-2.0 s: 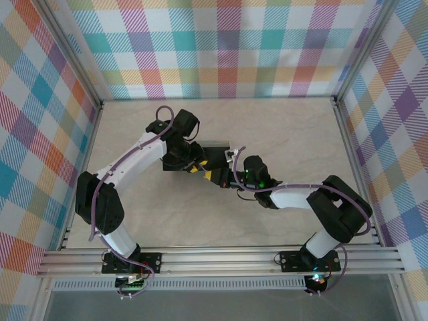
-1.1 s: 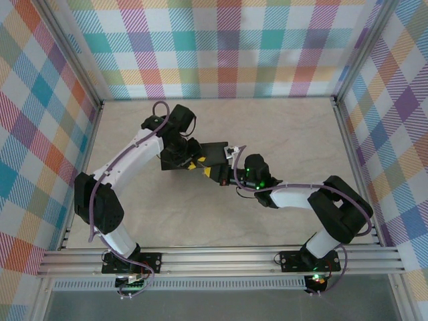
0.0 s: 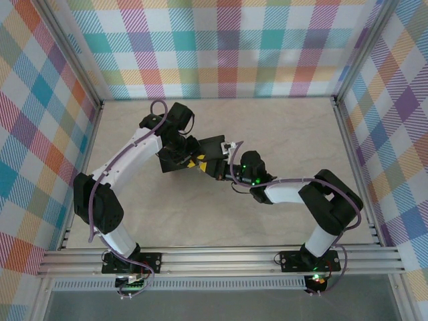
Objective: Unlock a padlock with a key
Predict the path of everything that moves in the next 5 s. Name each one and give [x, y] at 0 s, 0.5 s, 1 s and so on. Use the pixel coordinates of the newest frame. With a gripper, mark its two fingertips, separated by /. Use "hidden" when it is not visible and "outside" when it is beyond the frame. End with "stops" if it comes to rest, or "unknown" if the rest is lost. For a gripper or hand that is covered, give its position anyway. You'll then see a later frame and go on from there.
robot's right gripper: [202, 161]/[202, 161] [207, 161]/[211, 161] [222, 165]/[226, 161] [206, 170]/[209, 165] [204, 165]/[206, 161] [202, 167]/[204, 162] [200, 166]/[201, 162] [202, 167]/[204, 163] [203, 165]/[205, 161] stops

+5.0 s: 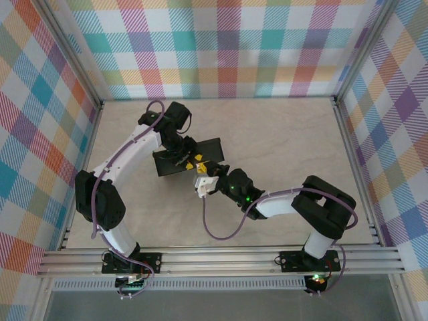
small black padlock: [193, 160] [194, 160] [195, 160] [195, 160] [194, 160] [193, 160] [191, 160] [187, 163] [180, 161] [181, 160] [177, 157]
small silver key on a ring: [199, 166] [199, 166] [201, 166] [201, 166] [200, 166] [198, 166] [196, 166] [190, 170] [180, 167] [182, 167] [175, 164]
robot's left gripper: [192, 165]/[197, 161] [193, 165]/[198, 160] [195, 164]/[200, 160] [195, 164]/[200, 160] [194, 165]/[198, 161] [194, 165]/[198, 161] [193, 163]/[198, 159] [184, 166]/[190, 165] [176, 161]/[182, 162] [178, 160]/[184, 161] [170, 154]/[176, 155]
robot's right gripper: [202, 163]/[204, 160] [204, 162]/[205, 160] [206, 161]/[207, 161] [205, 164]/[205, 164] [210, 162]/[217, 160] [204, 162]/[212, 161] [208, 161]/[215, 160] [231, 156]/[238, 156] [229, 160]/[237, 159] [226, 161]/[233, 160] [224, 163]/[231, 162]

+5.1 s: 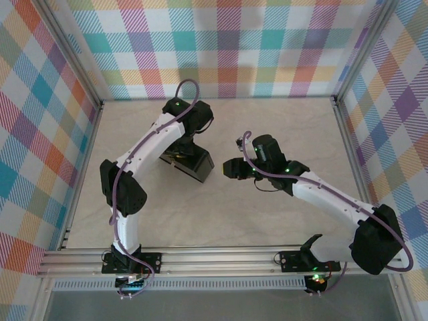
black metal box: [185, 159] [193, 160] [198, 167] [197, 168] [195, 168] [195, 168] [195, 167] [197, 166] [198, 164] stops
small black padlock: [176, 156] [185, 156] [191, 159] [194, 160] [194, 160] [194, 160] [195, 159] [197, 158] [199, 157] [202, 155] [204, 154]
small silver key on a ring: [173, 163] [186, 163] [191, 166] [194, 168] [195, 169] [195, 169] [197, 168] [200, 167] [202, 166] [205, 165] [206, 165]
robot's left gripper: [169, 153]/[174, 154] [181, 154]/[187, 155] [187, 158]/[193, 159] [188, 159]/[198, 161] [181, 154]/[195, 154] [187, 160]/[195, 157] [189, 158]/[197, 155] [191, 158]/[199, 155] [195, 157]/[202, 153] [198, 153]/[205, 149] [209, 147]/[215, 143]
robot's right gripper: [224, 164]/[230, 163] [225, 165]/[232, 164] [226, 159]/[233, 158] [226, 160]/[233, 159] [226, 161]/[233, 159] [223, 160]/[229, 158] [220, 157]/[225, 156] [214, 155]/[219, 153] stops

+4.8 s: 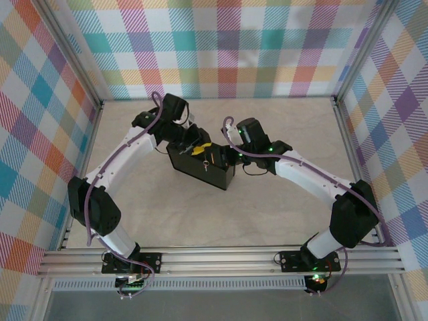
black metal box: [201, 163] [201, 163] [201, 163] [201, 163] [201, 163] [201, 164] [203, 167] [206, 165] [209, 164] [212, 164] [213, 164]
robot's left gripper: [203, 149]/[210, 145] [213, 146]/[219, 142] [211, 139]/[220, 134] [193, 152]/[206, 148] [200, 155]/[211, 154] [202, 156]/[210, 157] [201, 158]/[207, 160] [200, 156]/[204, 161] [203, 154]/[206, 158] [207, 151]/[210, 155] [204, 146]/[211, 155]
robot's right gripper: [214, 154]/[219, 153] [219, 152]/[225, 150] [219, 152]/[225, 151] [222, 151]/[228, 149] [224, 151]/[231, 150] [227, 151]/[233, 150] [227, 151]/[233, 150] [228, 152]/[234, 151] [233, 159]/[240, 158] [220, 177]/[226, 176] [230, 169]/[235, 168]

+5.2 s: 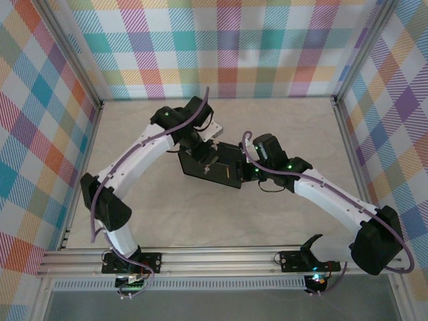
black metal box: [213, 163] [215, 162] [216, 162] [219, 163] [223, 165] stops
small black padlock: [209, 159] [211, 160] [211, 159] [213, 161] [216, 165] [224, 160] [223, 151] [189, 137] [163, 159] [162, 181] [165, 185]
small silver key on a ring: [207, 169] [208, 168] [208, 167] [212, 168] [219, 171] [223, 169] [221, 162] [191, 145] [163, 167] [163, 188] [168, 193]
robot's left gripper: [199, 150]/[208, 159] [209, 154]/[218, 163] [213, 156]/[216, 161] [213, 157]/[216, 161] [217, 159]/[219, 164] [222, 157]/[224, 162] [228, 148]/[231, 152] [191, 125]/[196, 127] [156, 165]/[162, 166] [160, 185]/[166, 185] [163, 172]/[177, 171]
robot's right gripper: [230, 168]/[236, 167] [234, 165]/[239, 164] [237, 162]/[242, 162] [243, 160]/[248, 160] [250, 153]/[256, 153] [247, 153]/[252, 153] [247, 151]/[252, 151] [248, 151]/[253, 151] [249, 157]/[255, 157] [250, 159]/[256, 159] [248, 164]/[253, 165]

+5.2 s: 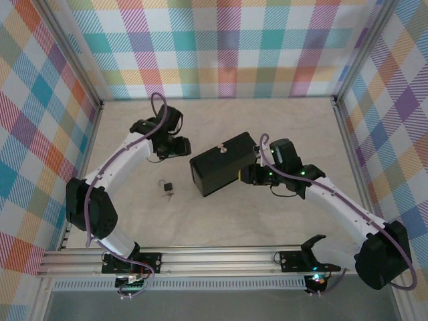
black metal box: [223, 165] [223, 165] [223, 165] [226, 165] [228, 165] [228, 164] [229, 164] [229, 165] [232, 166] [237, 167] [237, 167]
robot's left gripper: [170, 153]/[185, 152] [201, 142]/[214, 145] [210, 149]/[221, 152] [214, 153]/[225, 157] [215, 154]/[225, 158] [215, 153]/[225, 157] [216, 154]/[227, 159] [216, 154]/[226, 159] [219, 158]/[229, 162] [228, 159]/[239, 163] [232, 159]/[243, 162]
robot's right gripper: [242, 171]/[247, 171] [241, 160]/[249, 161] [238, 158]/[244, 161] [243, 157]/[250, 162] [245, 155]/[253, 160] [244, 153]/[251, 159] [247, 153]/[255, 159] [241, 151]/[249, 156] [245, 153]/[248, 155] [252, 156]/[257, 159] [255, 158]/[260, 161]

